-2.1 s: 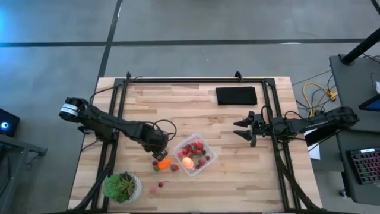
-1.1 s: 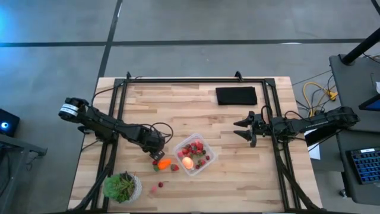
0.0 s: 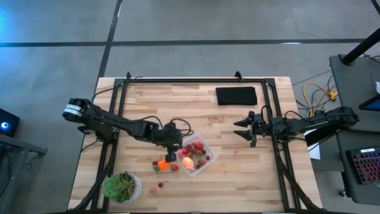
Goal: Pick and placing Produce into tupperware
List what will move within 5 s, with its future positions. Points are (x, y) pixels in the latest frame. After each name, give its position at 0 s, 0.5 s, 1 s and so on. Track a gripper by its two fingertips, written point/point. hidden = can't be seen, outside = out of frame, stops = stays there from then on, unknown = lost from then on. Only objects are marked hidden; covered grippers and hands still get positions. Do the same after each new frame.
clear plastic container: (195, 155) (195, 155) (183, 149) (186, 148) (190, 148) stops
pale orange round produce: (188, 162) (188, 162) (179, 156) (186, 157) (192, 158) stops
robot's left gripper: (182, 143)/(183, 146) (188, 144)/(189, 150) (172, 142)/(172, 150) (160, 130)/(163, 138) (169, 144)/(170, 151) (159, 153)/(159, 161) (162, 160)/(162, 168) stops

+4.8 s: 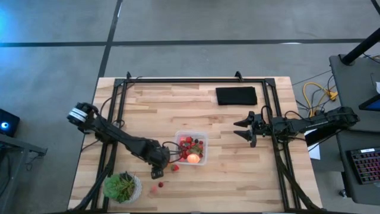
orange toy carrot: hidden hidden hidden (189, 146) (194, 150) stops
robot's left gripper: (162, 160)/(163, 168) (162, 161)/(163, 166) (172, 145)/(172, 152) (193, 142)/(192, 149) (189, 140)/(190, 150) (151, 138)/(153, 149) (154, 152)/(154, 163) (154, 153)/(153, 164) (155, 156)/(155, 164) (155, 157)/(155, 162) (167, 148)/(167, 151)

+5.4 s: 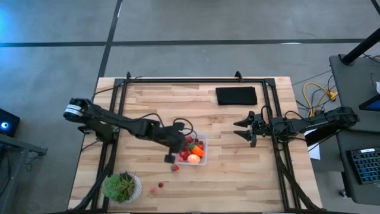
red strawberry: (175, 168) (175, 168) (175, 168) (175, 168) hidden hidden hidden (181, 144) stops
robot's left gripper: (188, 145)/(187, 148) (185, 141)/(183, 150) (167, 162)/(165, 173) (173, 164)/(171, 175) (176, 164)/(175, 175) (176, 162)/(176, 172) (176, 164)/(176, 169) (174, 152)/(174, 157) (183, 138)/(183, 146) (167, 158)/(165, 167) (158, 176)/(160, 185)

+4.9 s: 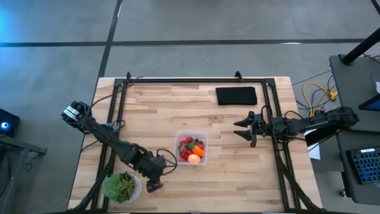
dark red cherry: (161, 184) hidden hidden hidden hidden hidden hidden hidden hidden hidden (193, 139)
robot's left gripper: (157, 174)/(159, 182) (165, 179)/(166, 188) (162, 180)/(162, 189) (160, 179)/(162, 189) (163, 184)/(164, 193) (163, 183)/(165, 192) (163, 184)/(164, 188) (173, 166)/(174, 170) (184, 141)/(185, 146) (174, 168)/(175, 177) (156, 191)/(154, 202)

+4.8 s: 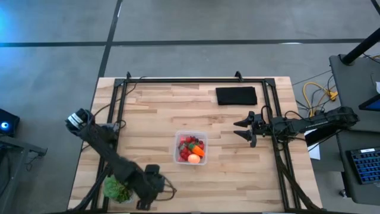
robot's left gripper: (160, 186)/(158, 197) (155, 188)/(155, 198) (155, 185)/(155, 196) (156, 183)/(156, 193) (156, 184)/(156, 192) (156, 187)/(156, 191) (156, 188)/(156, 192) (177, 170)/(177, 173) (195, 139)/(196, 144) (193, 150)/(195, 157) (185, 154)/(185, 163)

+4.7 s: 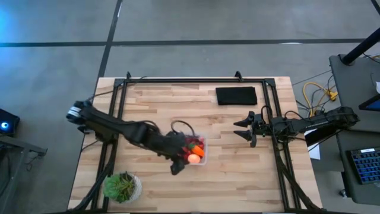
robot's left gripper: (187, 152)/(189, 160) (185, 155)/(185, 164) (173, 138)/(171, 145) (154, 116)/(153, 123) (146, 115)/(146, 121) (146, 114)/(147, 120) (148, 115)/(149, 121) (148, 116)/(150, 122) (149, 117)/(151, 123) stops

